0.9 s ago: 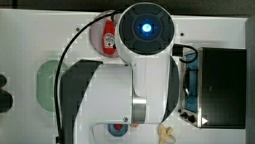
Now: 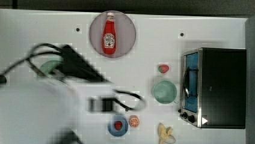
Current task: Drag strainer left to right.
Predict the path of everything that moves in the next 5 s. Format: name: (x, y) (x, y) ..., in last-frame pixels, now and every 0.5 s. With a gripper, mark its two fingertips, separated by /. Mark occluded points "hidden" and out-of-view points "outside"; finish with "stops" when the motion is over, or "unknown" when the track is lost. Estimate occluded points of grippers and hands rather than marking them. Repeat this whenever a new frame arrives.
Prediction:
green oval strainer: (55, 86) (55, 86) (55, 86) (55, 86) (56, 86) (60, 85) (71, 85) (88, 85) (107, 85) (121, 86) (131, 85)
gripper: (104, 96)/(79, 73) (60, 99)/(47, 81) (55, 93)/(50, 73) (59, 95)/(58, 79) (65, 96)/(64, 80) (75, 93)/(74, 77) (83, 92)/(84, 76) (100, 95)/(102, 79) (118, 91)/(120, 76) (130, 94)/(131, 79) (140, 91)/(141, 76)

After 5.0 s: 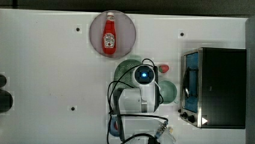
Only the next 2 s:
green oval strainer: (132, 85) (140, 86) hidden hidden hidden
gripper: (141, 91)/(142, 76) (150, 90)/(150, 74) (148, 88)/(142, 71) (153, 85)/(142, 59) (154, 90)/(137, 62)

